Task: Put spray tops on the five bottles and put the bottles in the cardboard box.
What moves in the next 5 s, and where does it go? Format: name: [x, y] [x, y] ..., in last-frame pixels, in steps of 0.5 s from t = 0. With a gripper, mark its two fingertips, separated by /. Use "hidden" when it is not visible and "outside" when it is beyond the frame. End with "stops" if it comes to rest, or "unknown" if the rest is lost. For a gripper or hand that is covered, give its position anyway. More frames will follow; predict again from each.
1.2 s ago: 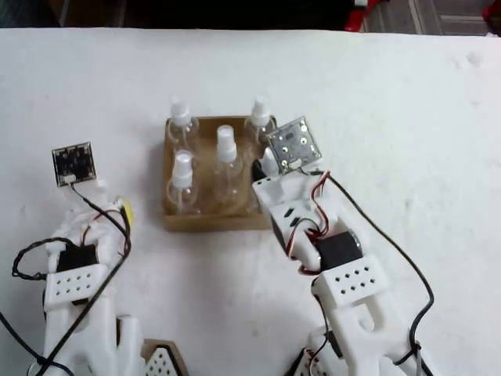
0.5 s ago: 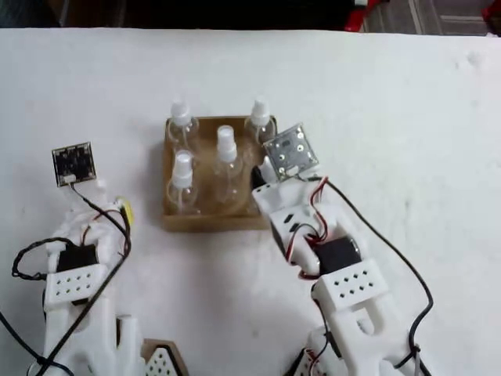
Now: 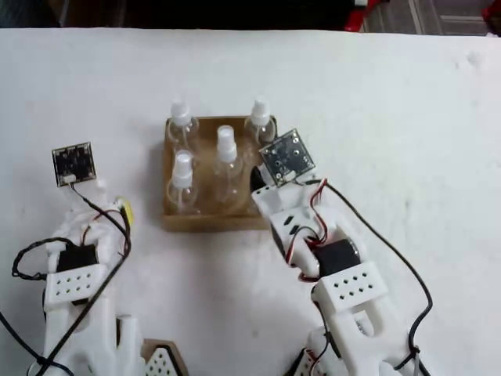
left gripper: [110, 204]/[121, 201] [110, 204]/[121, 201] [110, 204]/[121, 201] [108, 201]/[119, 199] [93, 192]/[107, 188] [64, 193]/[80, 191] [74, 202]/[90, 202] [112, 218]/[126, 219] [129, 235]/[141, 236] [131, 250]/[143, 252] [132, 255]/[143, 258]
right gripper: [255, 167]/[279, 164] [263, 165]/[293, 158] [287, 164]/[334, 151] [343, 201]/[395, 184] [340, 212]/[390, 196] [334, 209]/[382, 194] [330, 204]/[374, 193] [328, 198]/[366, 192] [331, 212]/[361, 210] [331, 245]/[352, 244] [325, 260]/[341, 258]

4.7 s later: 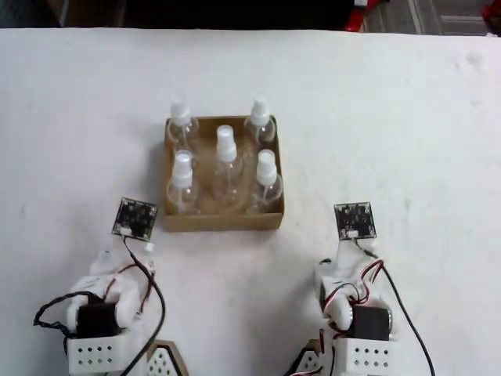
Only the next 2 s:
right gripper: [330, 259]/[346, 258] [322, 260]/[337, 259] stops

